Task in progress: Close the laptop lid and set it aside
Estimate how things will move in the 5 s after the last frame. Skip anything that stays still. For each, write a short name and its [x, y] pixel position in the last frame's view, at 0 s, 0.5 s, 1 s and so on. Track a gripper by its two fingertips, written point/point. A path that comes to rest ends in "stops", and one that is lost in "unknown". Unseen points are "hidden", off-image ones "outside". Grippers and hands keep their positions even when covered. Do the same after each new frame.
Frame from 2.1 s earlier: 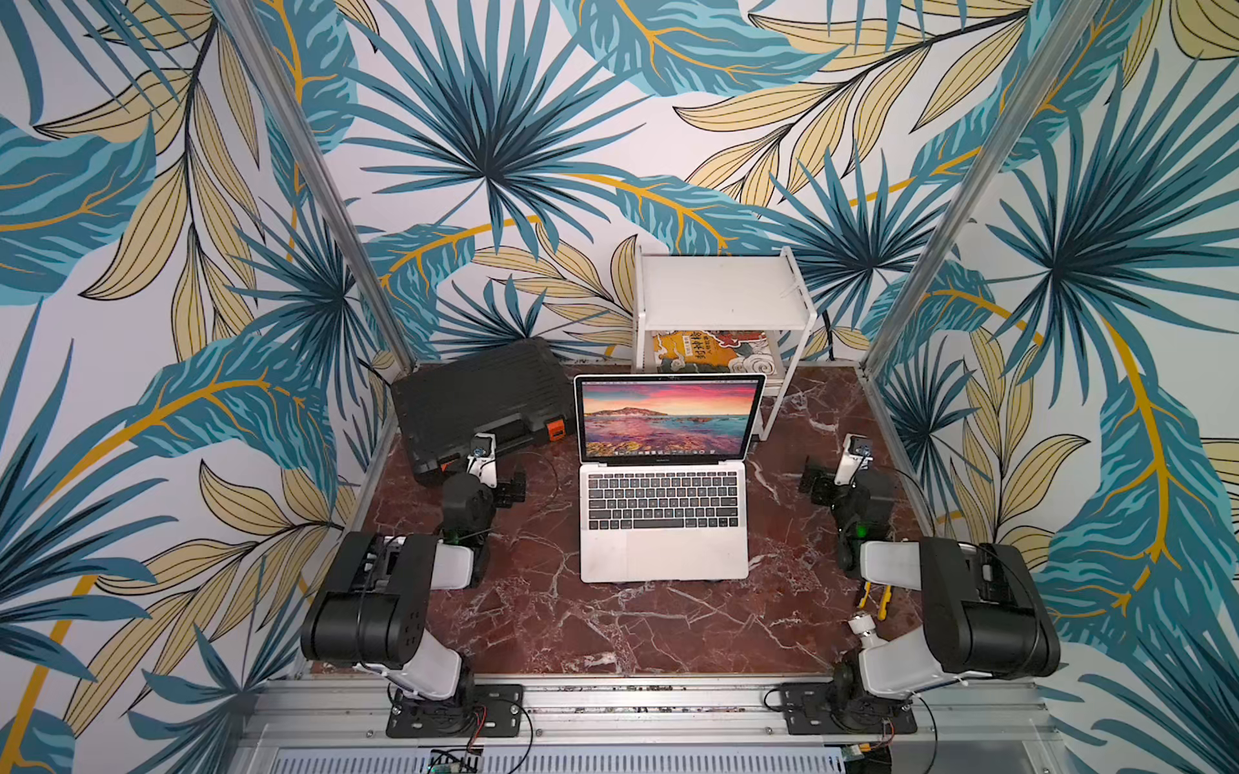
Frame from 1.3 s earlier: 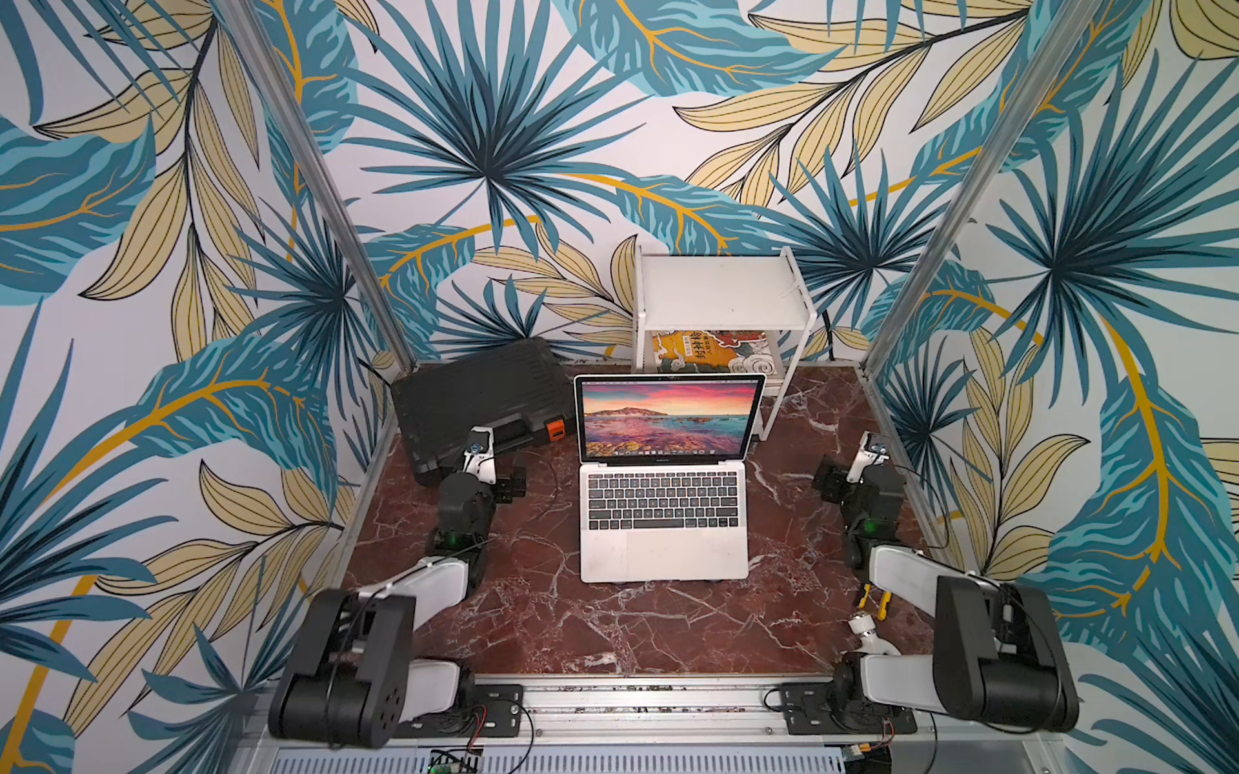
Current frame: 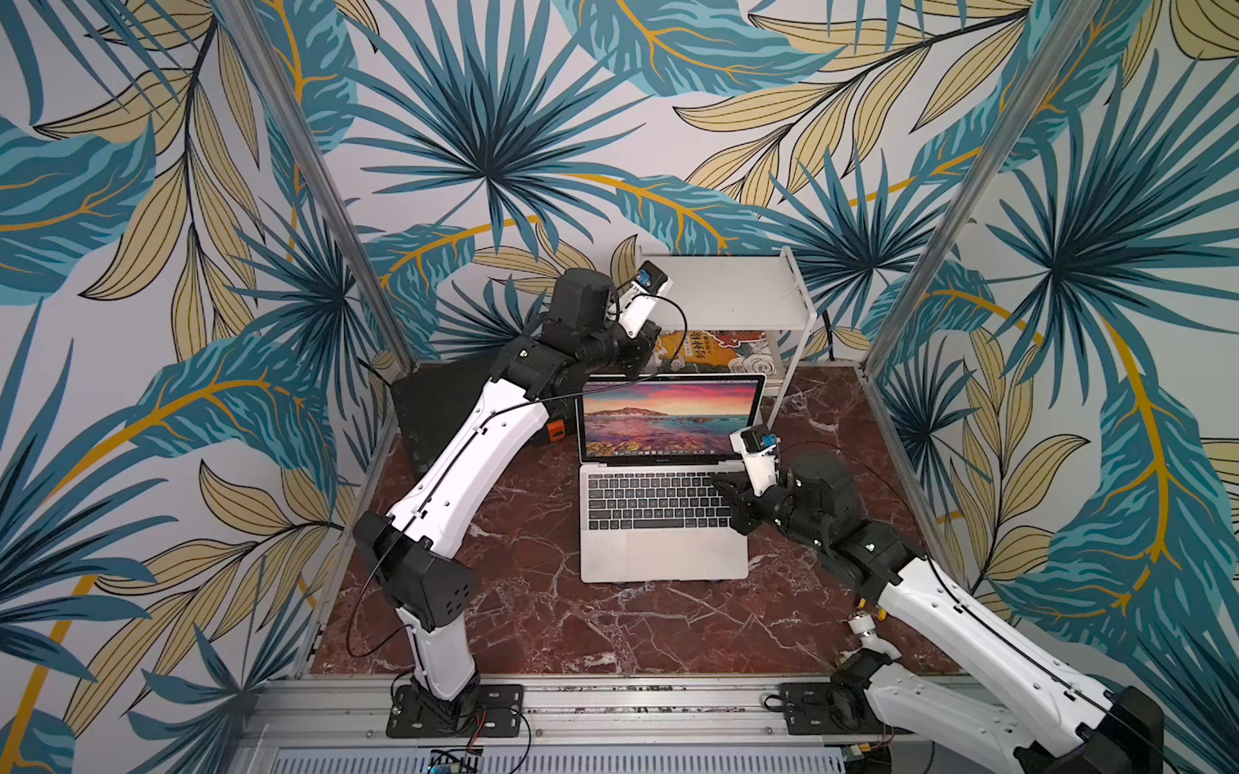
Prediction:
silver laptop: [666, 478] [666, 478] [666, 478] [666, 478] [666, 482] [668, 489] [668, 504] [669, 519] stops
robot's left gripper: [651, 325]/[657, 330] [657, 339]/[661, 343] [659, 353]/[663, 357] [665, 358]/[668, 361] [665, 371]/[667, 374] [665, 384]/[668, 388] [670, 415]/[673, 418] [669, 466]/[672, 469] [649, 462]/[660, 472] [621, 474]/[635, 484] [615, 504]/[629, 513]
robot's right gripper: [712, 478]/[712, 477] [702, 471]/[703, 471] [704, 469]/[704, 468] [710, 464]/[710, 464] [723, 461]/[724, 460] [754, 461]/[754, 461] [771, 456]/[772, 456] [764, 451]/[764, 451] [722, 470]/[722, 470] [718, 490]/[719, 490] [723, 506]/[724, 505]

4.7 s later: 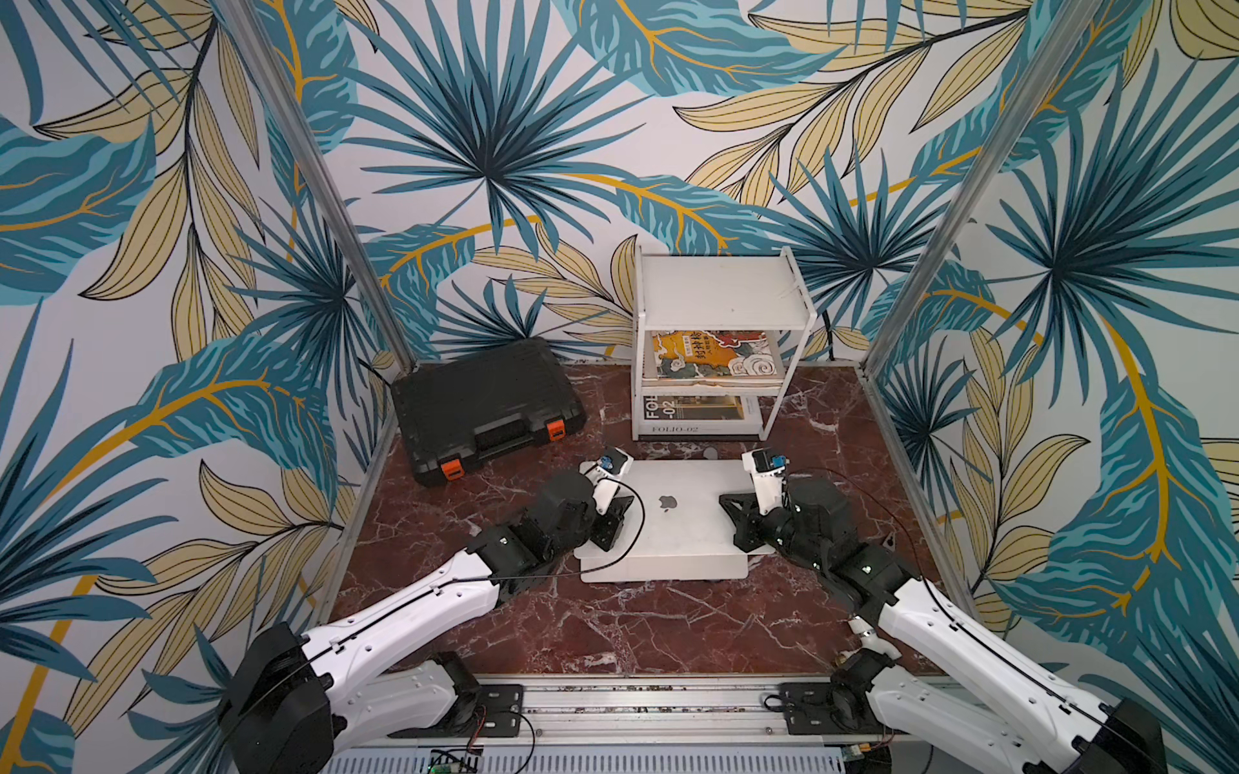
robot's left gripper: [618, 490]/[631, 499] [616, 509]/[629, 517] [616, 515]/[629, 523] [610, 512]/[629, 524] [563, 499]/[598, 511] [547, 484]/[578, 487] [554, 480]/[578, 482] [553, 483]/[576, 486] [560, 496]/[578, 498] [569, 496]/[586, 499] [580, 498]/[592, 500]
robot's right gripper: [721, 498]/[721, 498] [723, 510]/[723, 510] [716, 513]/[717, 513] [708, 518]/[709, 517] [710, 519]/[710, 519] [709, 517]/[710, 517] [707, 508]/[742, 496] [751, 490]/[778, 497] [738, 477]/[748, 480] [739, 474]/[749, 473] [730, 480]/[739, 479]

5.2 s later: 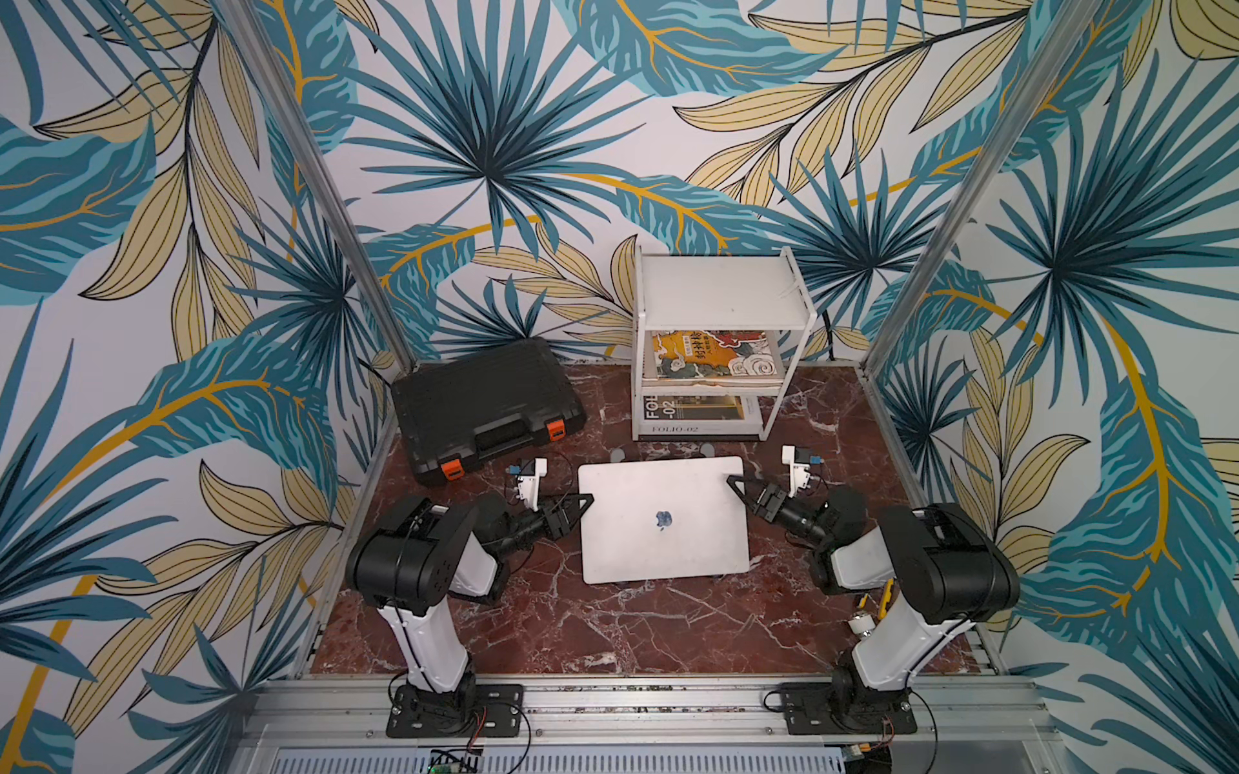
silver laptop: [664, 521] [664, 520] [662, 518] [664, 517] [660, 512] [654, 502] [650, 488] [651, 455] [658, 428] [681, 368] [718, 279]
robot's left gripper: [582, 497]/[592, 499] [586, 494]/[592, 496] [587, 492]/[592, 493] [587, 492]/[591, 492] [583, 480]/[588, 480] [574, 471]/[580, 470] [574, 463]/[579, 461] [568, 418]/[574, 416] [568, 390]/[576, 387] [584, 324]/[594, 320] [629, 241]/[639, 236]
robot's right gripper: [728, 481]/[737, 480] [726, 482]/[732, 481] [728, 481]/[731, 481] [729, 478]/[732, 477] [730, 471]/[732, 471] [721, 459]/[722, 460] [722, 454]/[723, 456] [733, 413]/[733, 415] [741, 386]/[742, 389] [774, 325]/[775, 329] [805, 241]/[805, 246]

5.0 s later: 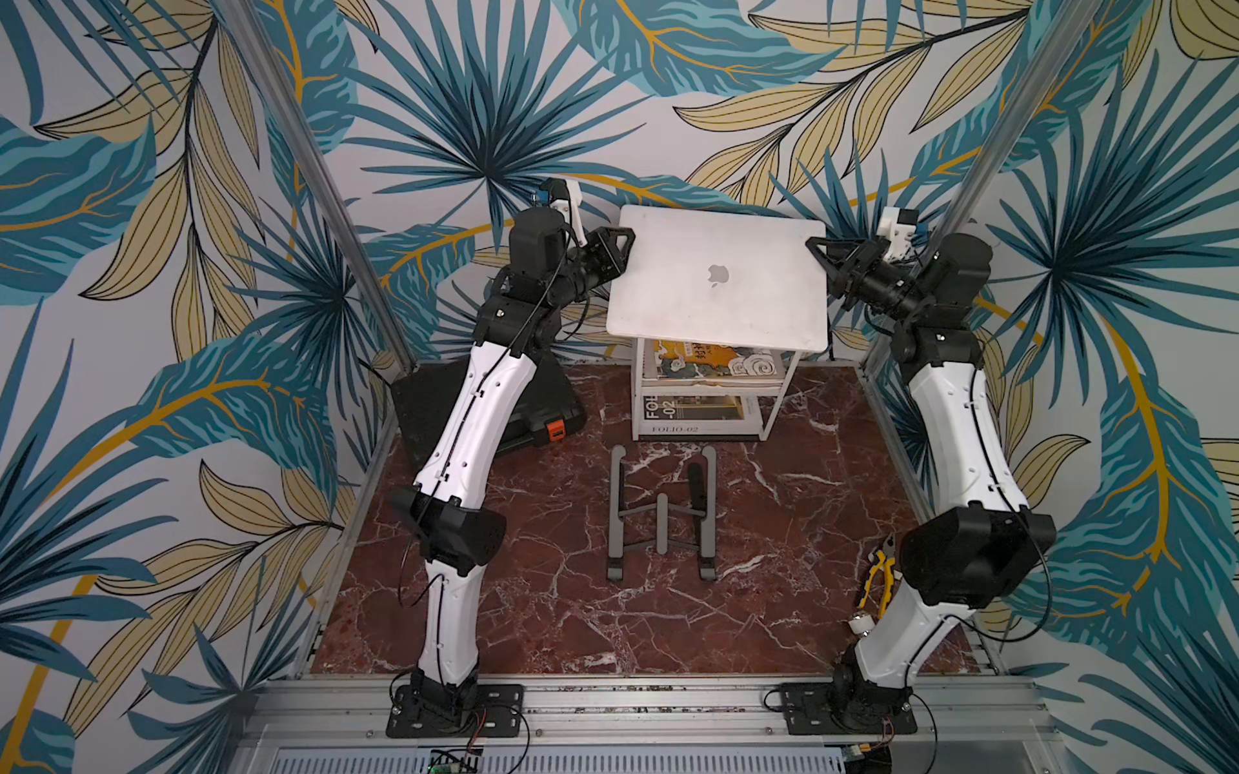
silver laptop: [718, 279] [729, 260] [733, 256] [725, 270] stops
robot's left gripper: [629, 241]/[638, 236] [643, 230]/[651, 226] [648, 227]/[656, 224] [639, 229]/[666, 225] [611, 240]/[650, 235] [595, 247]/[638, 247] [602, 249]/[644, 252] [586, 253]/[630, 255] [560, 252]/[609, 255] [545, 286]/[596, 290] [574, 299]/[622, 309]
robot's right gripper: [805, 241]/[805, 246] [804, 216]/[804, 220] [811, 213]/[811, 217] [794, 240]/[794, 244] [795, 240]/[795, 245] [797, 239]/[796, 243] [800, 240]/[801, 252] [799, 243]/[802, 263] [808, 242]/[813, 266] [825, 242]/[832, 259] [816, 264]/[822, 273]

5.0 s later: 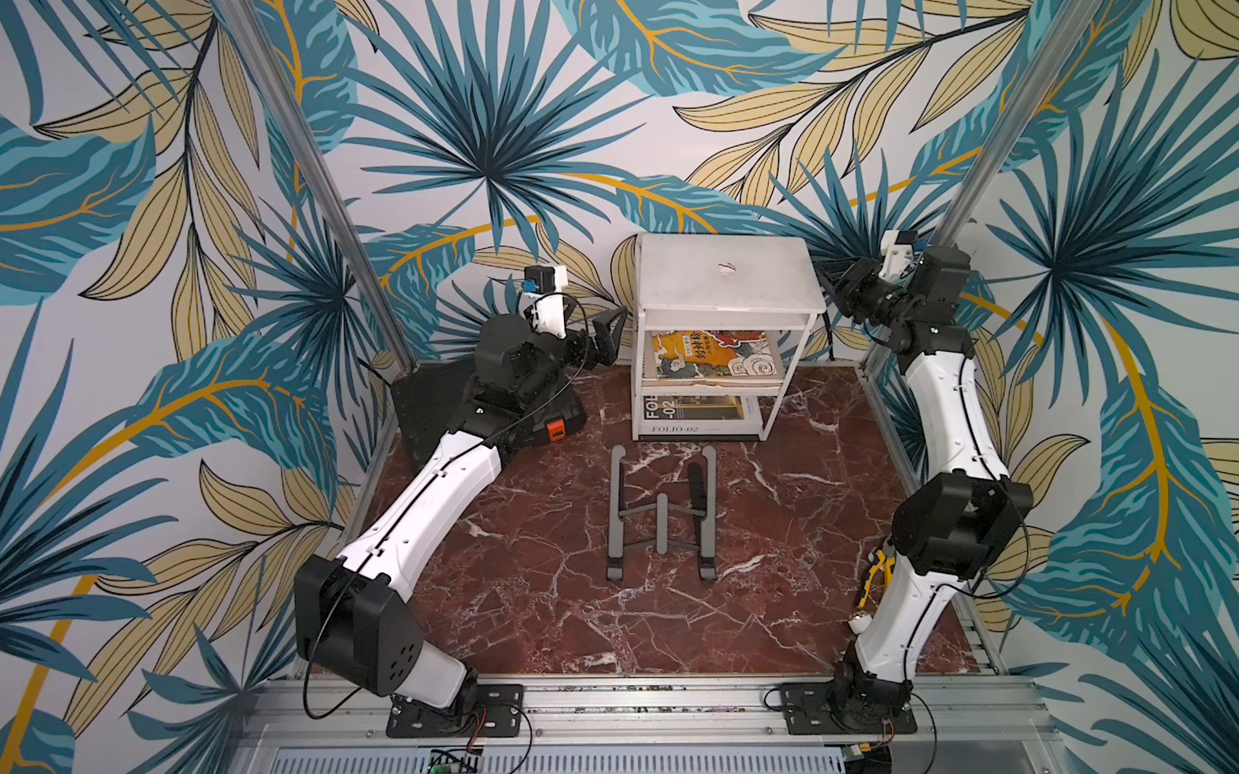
robot's left gripper: [574, 299]/[622, 309] [576, 299]/[624, 310] [576, 299]/[624, 310] [580, 287]/[629, 298] [610, 252]/[655, 261] [609, 270]/[652, 276] stops
robot's right gripper: [816, 264]/[822, 273] [813, 264]/[818, 270] [806, 260]/[810, 265] [811, 261]/[816, 268] [810, 261]/[815, 269] [809, 261]/[815, 268] [805, 259]/[810, 265] [804, 257]/[811, 265] [802, 256]/[808, 262] stops

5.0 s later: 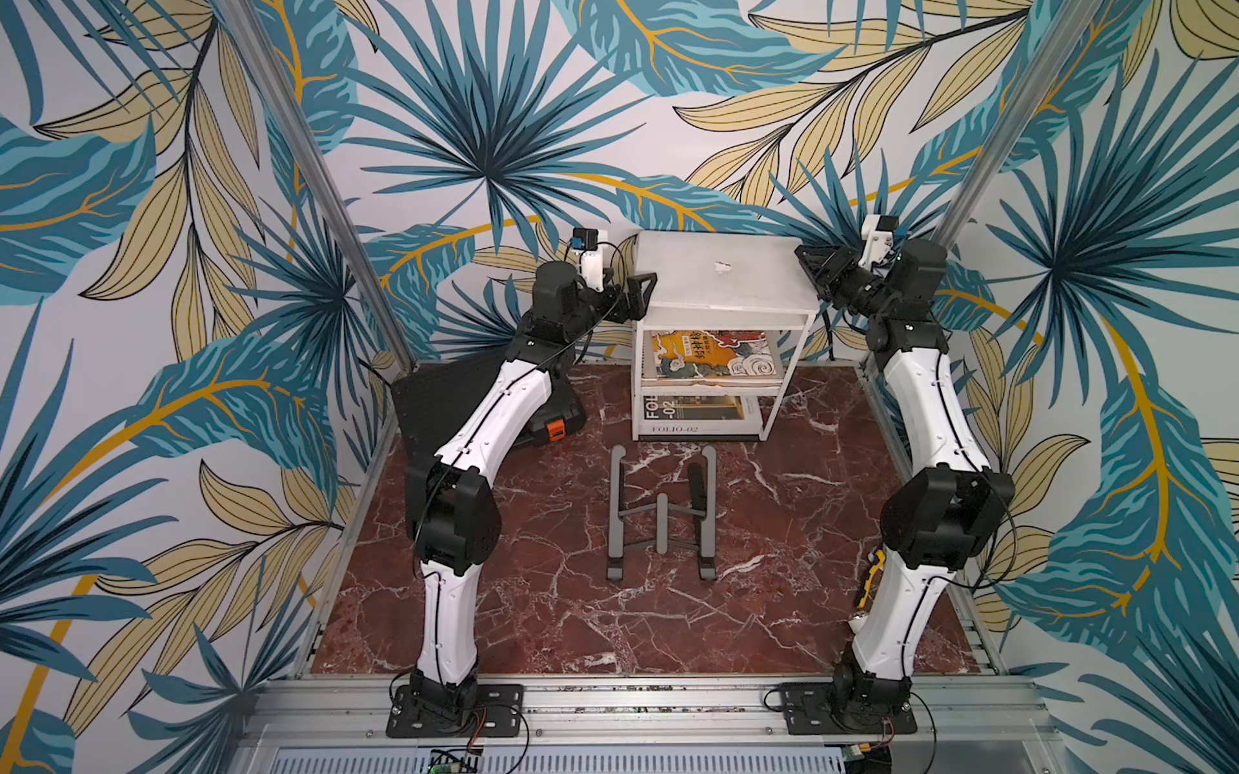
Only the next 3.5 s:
robot's left gripper: [611, 270]/[653, 275] [548, 254]/[599, 261] [473, 382]/[535, 395] [454, 474]/[510, 474] [464, 482]/[517, 483] [468, 474]/[518, 475] [457, 455]/[507, 454] [459, 457]/[509, 457]
robot's right gripper: [796, 249]/[801, 256] [825, 259]/[841, 274] [831, 399]/[878, 408] [833, 468]/[887, 479] [834, 479]/[885, 492] [819, 470]/[868, 477] [817, 462]/[866, 468] [812, 462]/[861, 466]

